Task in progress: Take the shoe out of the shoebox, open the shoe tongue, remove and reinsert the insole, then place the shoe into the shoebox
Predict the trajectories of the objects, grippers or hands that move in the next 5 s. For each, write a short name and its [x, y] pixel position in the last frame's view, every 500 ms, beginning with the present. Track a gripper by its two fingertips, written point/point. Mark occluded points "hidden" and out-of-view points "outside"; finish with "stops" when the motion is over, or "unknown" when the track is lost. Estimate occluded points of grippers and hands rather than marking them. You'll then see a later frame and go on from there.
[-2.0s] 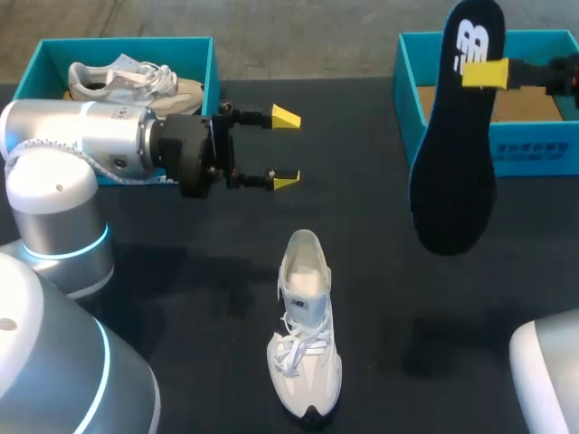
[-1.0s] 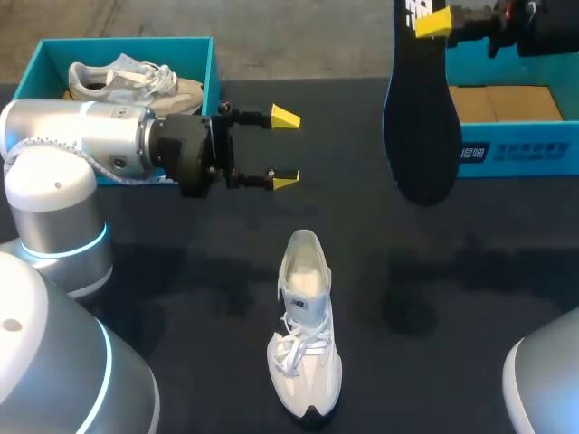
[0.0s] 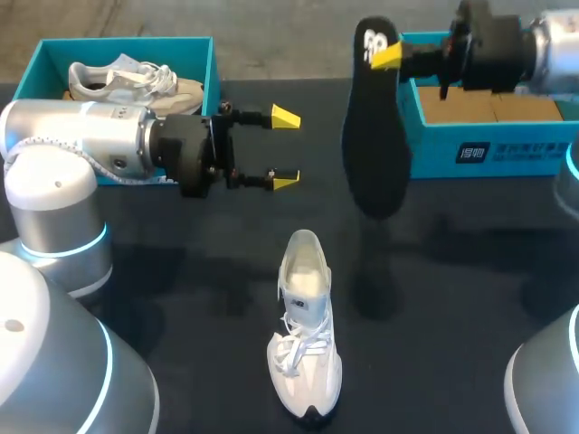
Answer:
black and blue insole: [376, 124] [354, 156] [341, 159] [325, 158] [322, 156] [322, 156] [320, 156] [320, 155] [321, 156] [321, 152] [296, 161]
robot's left gripper: [299, 125]/[298, 173] [299, 125]/[298, 173] [299, 125]/[298, 173] [299, 125]/[298, 172] [307, 123]/[307, 166] [313, 114]/[314, 149] [316, 123]/[316, 139] [319, 130]/[319, 140] [322, 137]/[322, 140] [321, 134]/[320, 136] [293, 137]/[293, 140]
robot's right gripper: [370, 66]/[370, 67] [350, 105]/[350, 106] [338, 103]/[338, 105] [322, 101]/[322, 103] [321, 102]/[321, 104] [321, 103]/[321, 105] [320, 106]/[320, 108] [320, 109]/[320, 110] [320, 109]/[320, 111] [321, 94]/[320, 123] [329, 94]/[326, 145]

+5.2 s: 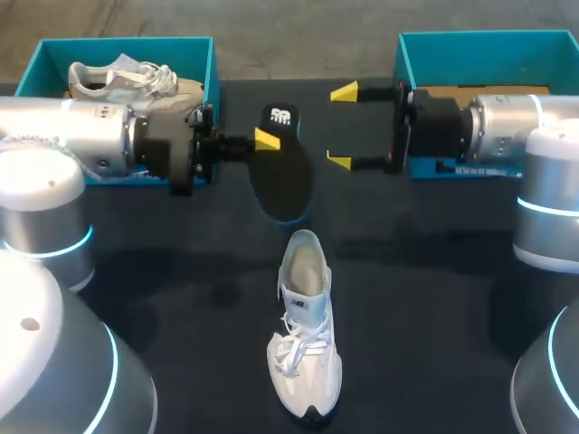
black and blue insole: [281, 166] [262, 174] [256, 165] [256, 150] [257, 141] [261, 130] [264, 137] [266, 143] [267, 151] [271, 157] [274, 159]
robot's left gripper: [277, 147]/[277, 149] [257, 159]/[257, 162] [254, 153]/[254, 156] [255, 148]/[254, 151] [255, 148]/[255, 151] [258, 134]/[257, 136] [258, 138]/[258, 138] [262, 136]/[262, 134] [266, 138]/[266, 136] [269, 145]/[269, 143] [273, 146]/[273, 143]

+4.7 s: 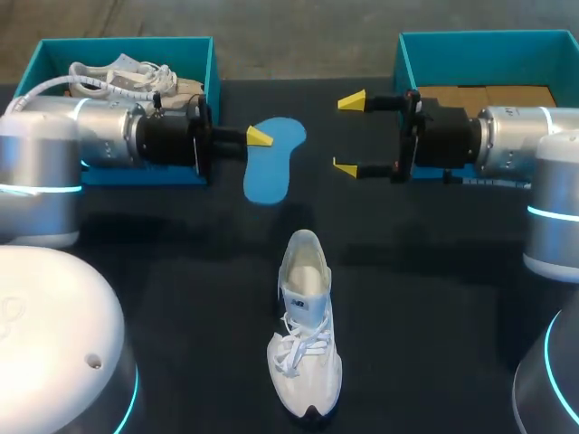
robot's right gripper: [337, 108]/[333, 158] [337, 108]/[333, 158] [337, 109]/[334, 159] [319, 69]/[336, 124] [277, 27]/[315, 81] [248, 27]/[306, 63] [241, 27]/[305, 43] [226, 40]/[290, 45] [224, 42]/[287, 47] [223, 41]/[286, 52] [265, 54]/[324, 79]

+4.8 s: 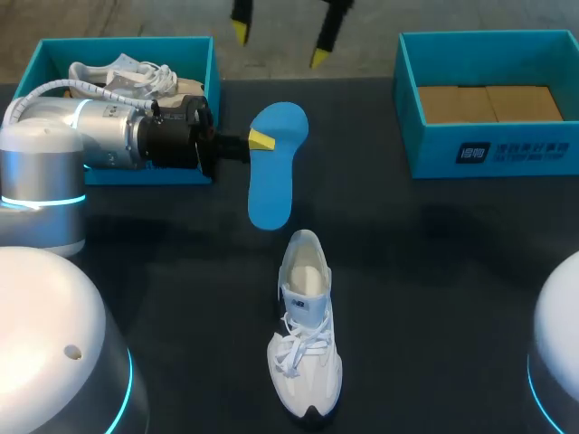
black and blue insole: [275, 162] [275, 162] [275, 162] [275, 162] [275, 162] [275, 163] [274, 128] [258, 116] [248, 91] [236, 83] [223, 99]
robot's left gripper: [274, 147]/[274, 145] [274, 147]/[274, 145] [274, 147]/[274, 145] [274, 147]/[273, 145] [274, 147]/[273, 145] [274, 147]/[273, 145] [272, 117]/[272, 115] [256, 119]/[256, 119] [247, 95]/[248, 96] [239, 99]/[240, 101] [222, 103]/[223, 107]
robot's right gripper: [248, 47]/[309, 68] [285, 71]/[341, 101] [300, 82]/[345, 120] [312, 88]/[344, 132] [318, 94]/[336, 142] [325, 97]/[331, 147] stops

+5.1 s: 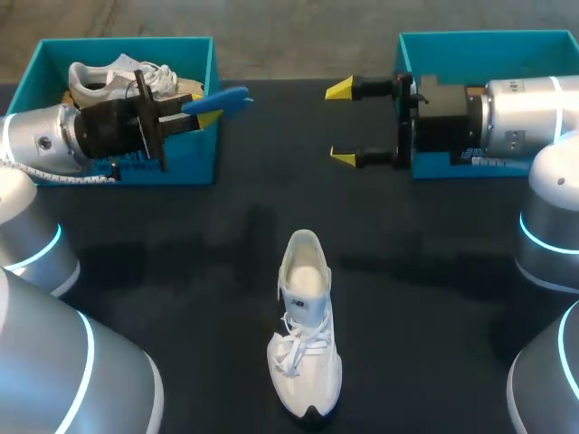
black and blue insole: [220, 102] [228, 121] [246, 115] [260, 116] [264, 118] [263, 118] [264, 118] [264, 118] [268, 117] stops
robot's left gripper: [221, 105]/[222, 108] [229, 109]/[229, 112] [244, 102]/[244, 104] [264, 107]/[264, 109] [264, 106]/[264, 108] [263, 107]/[263, 109] [263, 107]/[263, 109] [264, 105]/[264, 108] [270, 104]/[270, 105] stops
robot's right gripper: [326, 98]/[331, 148] [326, 97]/[331, 148] [325, 97]/[330, 148] [325, 97]/[330, 148] [322, 100]/[330, 148] [303, 102]/[317, 144] [292, 106]/[308, 144] [271, 109]/[288, 139] [269, 122]/[279, 138] [269, 127]/[276, 139] [273, 130]/[278, 139]

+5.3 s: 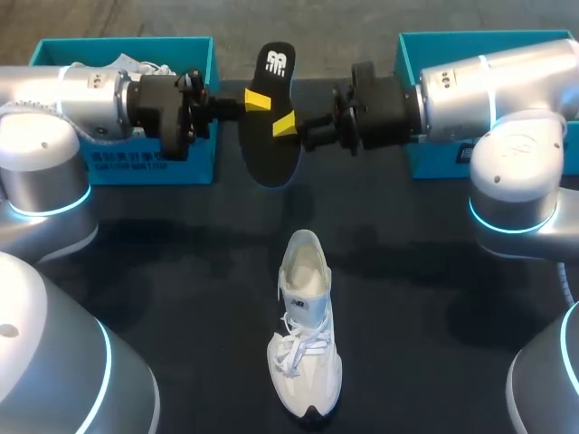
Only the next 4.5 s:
black and blue insole: [271, 118] [271, 118] [272, 119] [273, 121] [278, 122] [282, 123] [294, 140] [306, 156] [307, 162] [303, 164]
robot's left gripper: [270, 105]/[270, 107] [270, 105]/[270, 107] [271, 107]/[271, 112] [255, 107]/[253, 137] [225, 121]/[212, 160] [225, 119]/[211, 158] [235, 143]/[211, 183] [234, 168]/[206, 211] [237, 174]/[209, 218] [242, 184]/[216, 231]
robot's right gripper: [273, 132]/[278, 140] [274, 133]/[276, 137] [274, 135]/[275, 137] [278, 136]/[279, 137] [288, 149]/[288, 150] [288, 146]/[289, 147] [302, 165]/[302, 165] [313, 189]/[313, 189] [310, 197]/[311, 197] [309, 206]/[309, 205]

